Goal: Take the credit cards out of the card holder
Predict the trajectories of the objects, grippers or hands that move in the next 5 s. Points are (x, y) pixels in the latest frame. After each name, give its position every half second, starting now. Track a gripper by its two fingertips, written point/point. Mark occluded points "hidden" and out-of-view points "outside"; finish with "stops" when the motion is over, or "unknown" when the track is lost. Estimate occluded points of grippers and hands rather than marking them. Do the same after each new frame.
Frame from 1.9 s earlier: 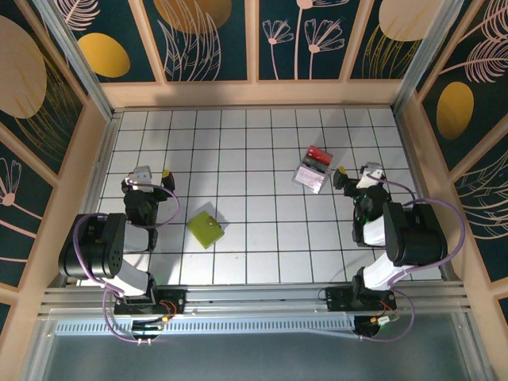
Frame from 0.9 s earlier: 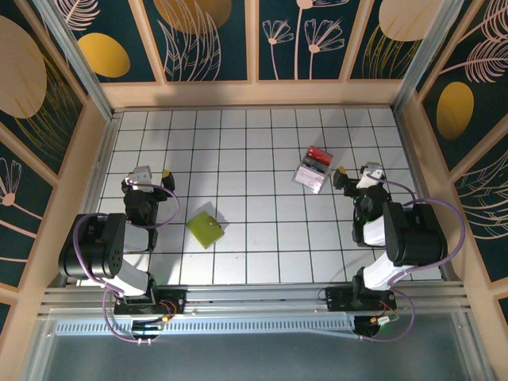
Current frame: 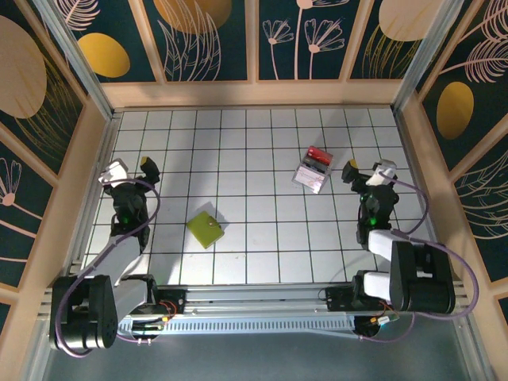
green card holder: (206, 229) (206, 229) (206, 229) (206, 229) (207, 229) (219, 228) (221, 228) (221, 228) (220, 228) (219, 227) (225, 219)
robot's left gripper: (117, 173)/(143, 159) (135, 184)/(157, 169) (172, 205)/(194, 193) (181, 226)/(199, 214) (191, 232)/(207, 224) (206, 225)/(216, 221) (205, 228)/(214, 224) (207, 230)/(214, 227) (207, 231)/(213, 228) (207, 230)/(213, 226) (205, 225)/(215, 219)
robot's right gripper: (354, 161)/(381, 168) (357, 158)/(380, 172) (344, 166)/(366, 180) (332, 165)/(354, 176) (323, 162)/(344, 173) (288, 181)/(300, 186) (235, 209)/(243, 210) (228, 222)/(237, 223) (225, 225)/(232, 226) (222, 226)/(228, 227) (228, 221)/(230, 222)

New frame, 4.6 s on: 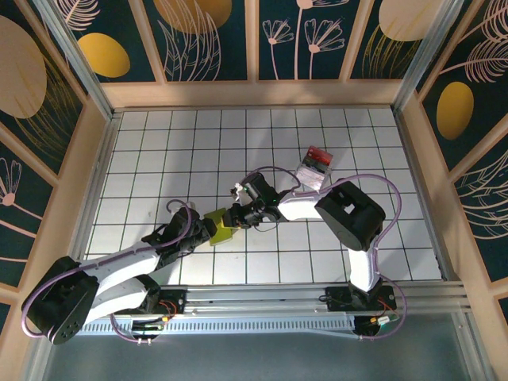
green card holder: (218, 227) (227, 217) (235, 193) (241, 178) (241, 177) (240, 176) (237, 176) (235, 177) stops
robot's left gripper: (207, 229)/(213, 226) (203, 221)/(216, 214) (208, 197)/(220, 190) (227, 185)/(236, 184) (228, 186)/(238, 185) (233, 183)/(236, 183) (229, 181)/(230, 182) stops
robot's right gripper: (222, 226)/(227, 226) (232, 216)/(234, 217) (245, 185)/(247, 185) (247, 179)/(249, 180) (248, 177)/(250, 177) (247, 178)/(248, 178) (253, 173)/(260, 174) (246, 168)/(257, 169) (239, 176)/(249, 176) stops

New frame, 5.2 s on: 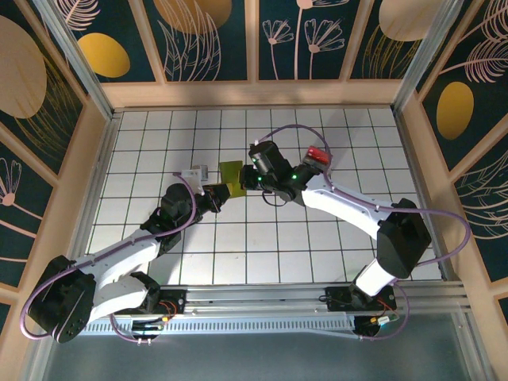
green card holder: (233, 179) (233, 179) (234, 177) (234, 176) (239, 175) (244, 174) (248, 175) (250, 176) (251, 175) (248, 176) (243, 175)
robot's left gripper: (227, 184)/(228, 184) (227, 184)/(228, 184) (228, 183)/(229, 183) (228, 181)/(229, 182) (233, 183)/(235, 183) (237, 180)/(238, 180) (242, 181)/(242, 182) (243, 182)/(243, 182) (244, 180)/(245, 182) (245, 174)/(252, 181) (245, 175)/(254, 180)
robot's right gripper: (243, 176)/(245, 176) (245, 175)/(245, 175) (257, 174)/(257, 174) (261, 173)/(277, 175) (252, 174)/(265, 173) (263, 177)/(271, 176) (262, 179)/(267, 176) (262, 182)/(263, 177) (262, 180)/(262, 179) (262, 178)/(262, 178) (257, 178)/(258, 178)

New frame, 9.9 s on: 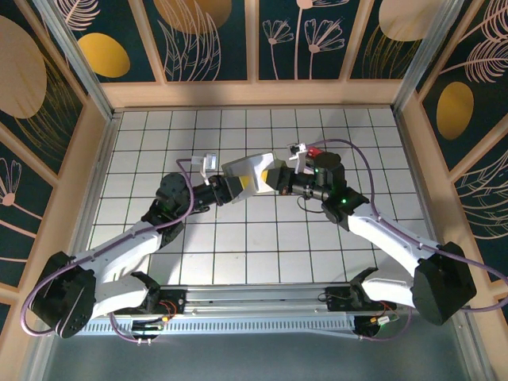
green card holder: (251, 176) (257, 175) (259, 175) (258, 175) (255, 176) (253, 177) (253, 177) (253, 176) (253, 179) (253, 183) (252, 189)
robot's left gripper: (244, 178)/(248, 179) (243, 177)/(247, 178) (243, 177)/(246, 178) (243, 177)/(245, 178) (243, 178)/(243, 178) (243, 178)/(243, 178) (243, 178)/(243, 178) (242, 176)/(242, 177) (238, 177)/(245, 178) (242, 182)/(242, 182) (241, 189)/(242, 189)
robot's right gripper: (262, 174)/(263, 174) (263, 174)/(264, 174) (262, 175)/(263, 175) (261, 175)/(262, 175) (250, 179)/(257, 178) (248, 180)/(256, 179) (247, 181)/(257, 179) (254, 178)/(255, 177) (255, 180)/(256, 179) (271, 178)/(273, 178) (288, 174)/(297, 176)

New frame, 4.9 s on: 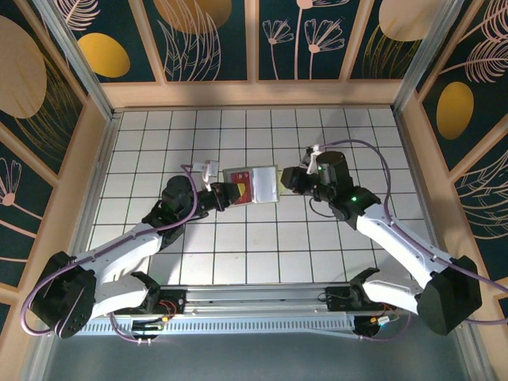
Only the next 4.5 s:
green card holder: (252, 186) (254, 202) (259, 216) (256, 218) stops
robot's left gripper: (242, 186)/(243, 186) (243, 199)/(245, 198) (251, 214)/(252, 213) (243, 215)/(253, 212) (226, 208)/(235, 205) (232, 212)/(237, 210) (232, 219)/(235, 218) stops
robot's right gripper: (281, 175)/(289, 176) (297, 178)/(308, 181) (289, 190)/(296, 192) (275, 206)/(279, 207) (266, 208)/(271, 209) (251, 207)/(256, 208) (248, 211)/(253, 213) (250, 216)/(255, 217) stops

